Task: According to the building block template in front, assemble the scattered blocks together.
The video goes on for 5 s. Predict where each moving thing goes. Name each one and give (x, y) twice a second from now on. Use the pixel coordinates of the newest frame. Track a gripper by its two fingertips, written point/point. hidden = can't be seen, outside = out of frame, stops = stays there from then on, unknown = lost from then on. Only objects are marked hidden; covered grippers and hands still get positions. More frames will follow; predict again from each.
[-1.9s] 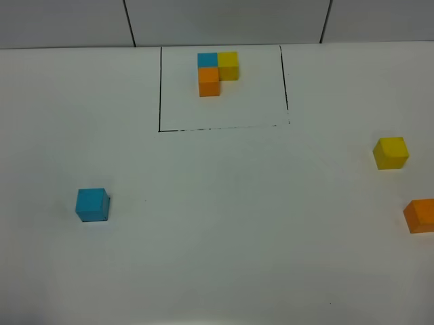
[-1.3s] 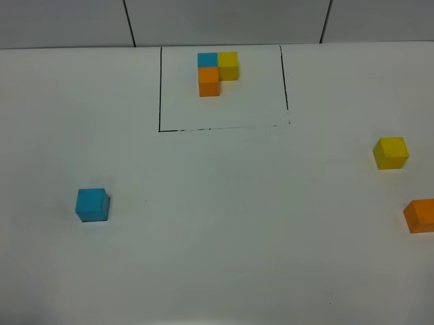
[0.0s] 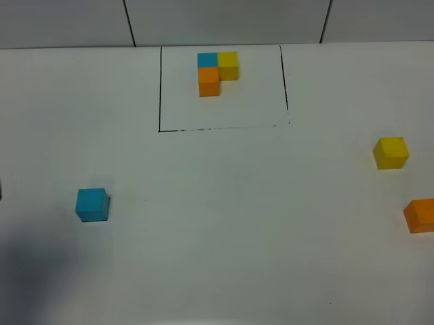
blue cube: (93, 204) (93, 204) (93, 204) (93, 204) (94, 204) (94, 204) (94, 201) (115, 177) (160, 150) (187, 147) (202, 146)
left gripper: outside (2, 173)/(33, 177) (21, 171)/(77, 177) (53, 188)/(108, 196) (56, 197)/(108, 202) (60, 205)/(107, 209) (68, 203)/(106, 208) (99, 176)/(126, 184) (150, 149)/(170, 159) (183, 138)/(193, 153) (201, 135)/(205, 153)

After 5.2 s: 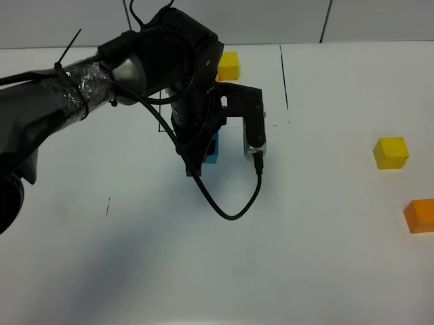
blue cube: (206, 147) (220, 150) (234, 153) (237, 153) (239, 153) stops
left gripper: (205, 135)/(208, 154) (221, 138)/(223, 159) (233, 141)/(235, 161) (236, 141)/(239, 162) (237, 140)/(241, 162) (235, 135)/(241, 160) (229, 124)/(238, 155) (149, 114)/(169, 139) (54, 104)/(88, 121) (0, 106)/(28, 118) outside

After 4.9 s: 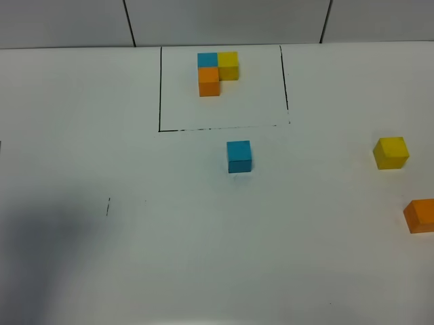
right gripper: outside outside outside outside outside outside outside outside (406, 160)/(433, 148) (404, 156)/(433, 146) (393, 152)/(433, 145)

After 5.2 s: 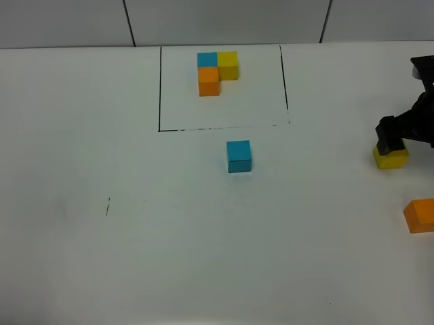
yellow cube: (391, 153) (392, 154) (389, 155) (340, 162) (296, 160) (277, 155) (267, 156) (264, 158) stops
right gripper: (382, 152)/(433, 146) (371, 164)/(420, 158) (372, 164)/(409, 158) (333, 173)/(350, 157) (294, 173)/(299, 152) (275, 168)/(278, 147) (266, 170)/(269, 148) (262, 171)/(265, 149) (262, 171)/(264, 149) (261, 171)/(265, 148) (274, 181)/(282, 143)

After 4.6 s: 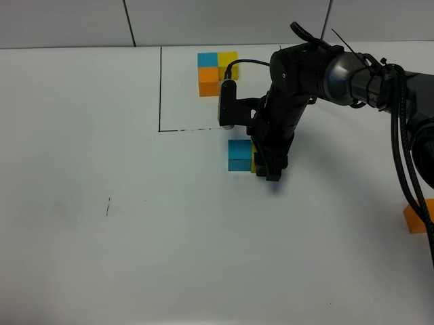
orange cube: (422, 216) (422, 216) (422, 216) (422, 216) (422, 216) (423, 216) (377, 209) (305, 198) (256, 186) (250, 184) (244, 181)
right gripper: (261, 171)/(265, 148) (281, 185)/(290, 142) (338, 201)/(351, 174) (395, 218)/(412, 206) (412, 225)/(433, 219) (408, 226)/(433, 221) (361, 219)/(390, 214) (291, 208)/(320, 202) (241, 197)/(272, 191) (235, 194)/(266, 190) (230, 191)/(260, 188)

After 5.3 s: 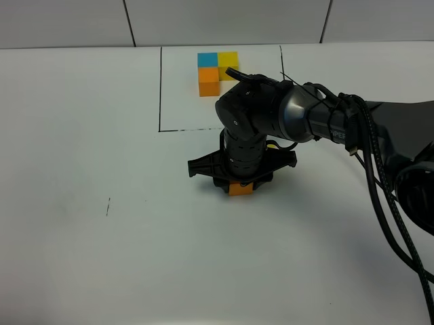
right gripper: (226, 190)/(256, 187) (227, 188)/(257, 185) (228, 186)/(258, 183) (228, 186)/(258, 183) (227, 188)/(262, 184) (224, 184)/(269, 178) (237, 165)/(286, 158) (320, 139)/(376, 131) outside outside outside

